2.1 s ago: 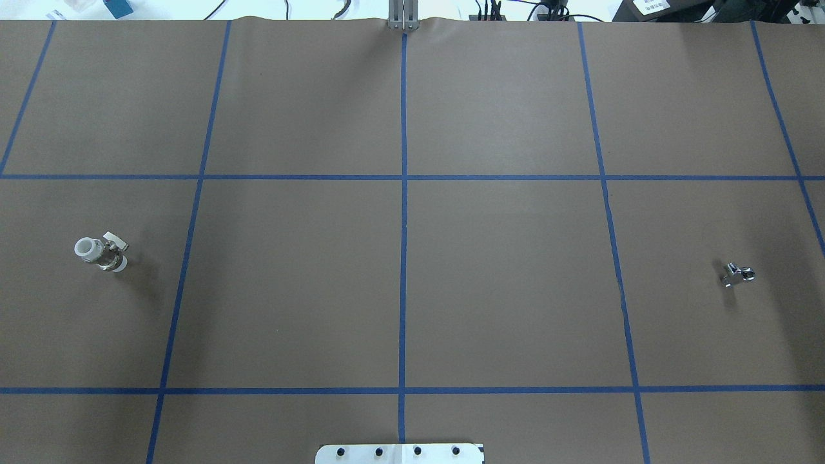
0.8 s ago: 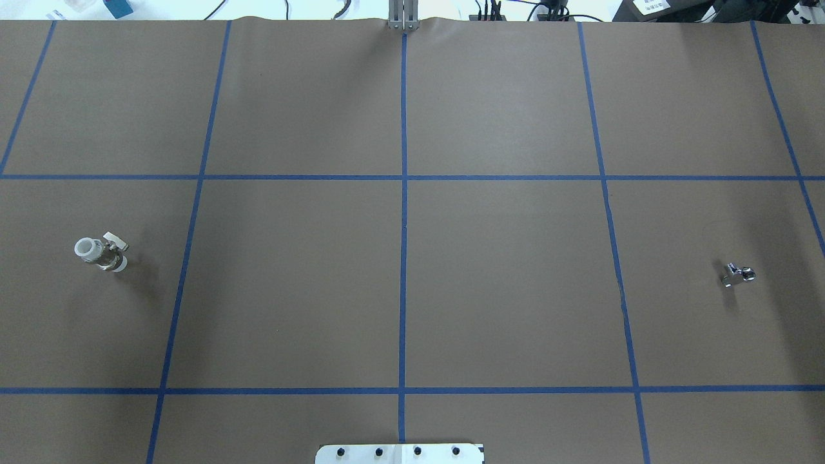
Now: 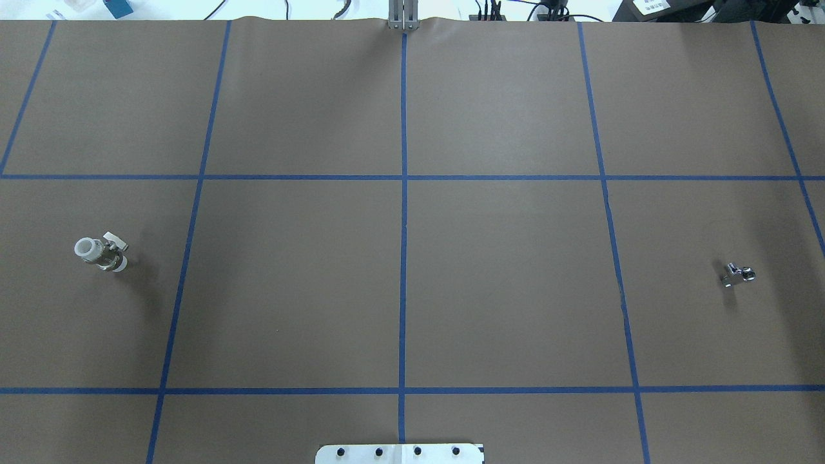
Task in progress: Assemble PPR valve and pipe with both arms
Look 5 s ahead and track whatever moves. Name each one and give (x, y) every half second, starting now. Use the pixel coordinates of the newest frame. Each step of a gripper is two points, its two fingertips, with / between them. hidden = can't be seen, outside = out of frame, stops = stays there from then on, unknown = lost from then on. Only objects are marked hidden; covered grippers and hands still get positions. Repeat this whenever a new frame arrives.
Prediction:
white PPR valve: (102, 253) (102, 253) (102, 253) (102, 253) (106, 248) (115, 238) (197, 215) (313, 213) (389, 218) (407, 225) (406, 227)
robot's left gripper: outside (30, 205)/(64, 227) (70, 230)/(106, 253) (79, 239)/(114, 262) (95, 241)/(113, 252) (103, 229)/(121, 241) (178, 197)/(198, 206) (302, 200)/(326, 206) (387, 207)/(411, 211) (399, 217)/(422, 220) (397, 219)/(419, 222)

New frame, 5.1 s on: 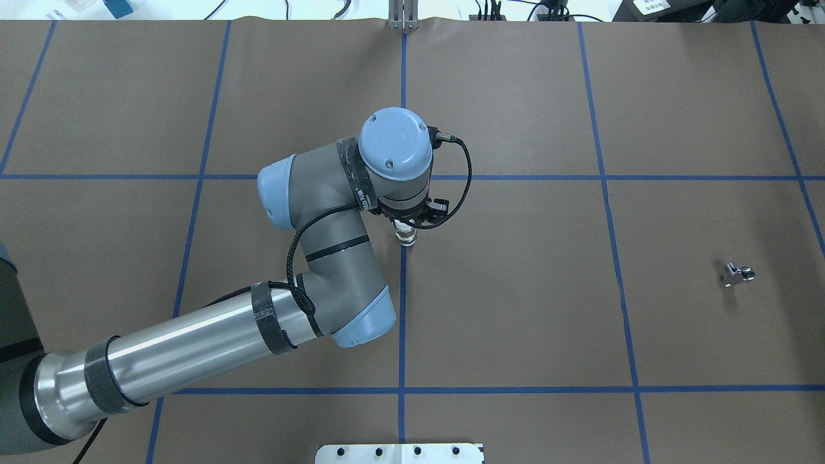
small chrome pipe fitting: (737, 275) (737, 275) (737, 275) (737, 275) (737, 275) (737, 275) (737, 275) (737, 275) (737, 275) (735, 271) (683, 241)
robot's left gripper: (396, 219)/(419, 222) (387, 218)/(422, 224) (375, 204)/(424, 214) (243, 167)/(294, 190) (47, 103)/(90, 141) outside outside outside outside outside outside
robot's right gripper: outside outside outside outside outside (764, 225)/(810, 218) (735, 267)/(776, 253) (725, 278)/(763, 264) (727, 283)/(747, 276) (729, 282)/(741, 278) (697, 253)/(709, 250)

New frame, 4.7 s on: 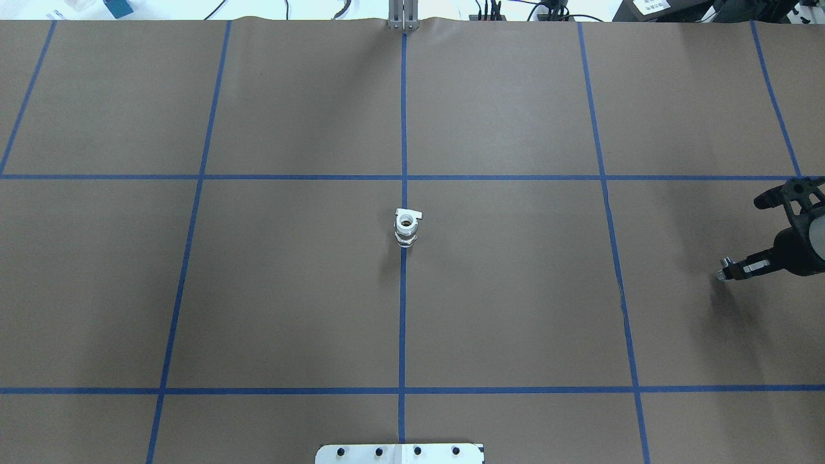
small chrome pipe fitting: (734, 269) (658, 227) (580, 187) (469, 179) (411, 184) (402, 198) (403, 205) stops
robot's right gripper: (725, 277)/(736, 273) (674, 235)/(687, 233) (566, 192)/(582, 193) (453, 180)/(469, 185) (398, 182)/(413, 187) (394, 200)/(409, 204) (395, 207)/(409, 212) stops

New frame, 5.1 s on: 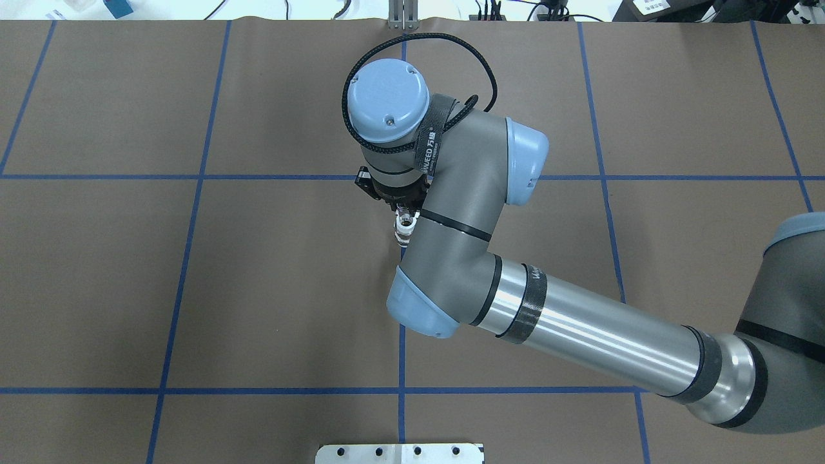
robot's right gripper: (397, 211)/(411, 215) (398, 212)/(412, 216) (397, 214)/(412, 218) (397, 216)/(412, 220) (398, 217)/(412, 221) (399, 218)/(414, 222) (385, 212)/(427, 224) (381, 203)/(432, 218) (477, 171)/(531, 179) (619, 165)/(675, 160) (768, 185)/(822, 172)

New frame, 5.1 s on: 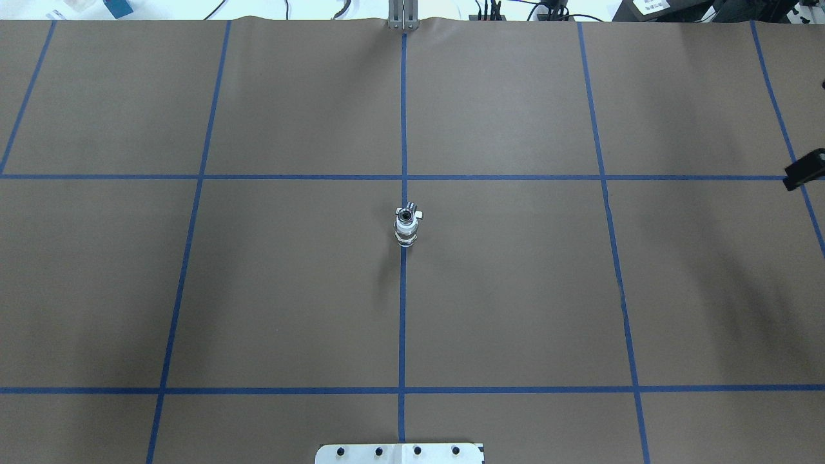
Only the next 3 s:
robot's right gripper: (788, 192)/outside outside outside outside stops

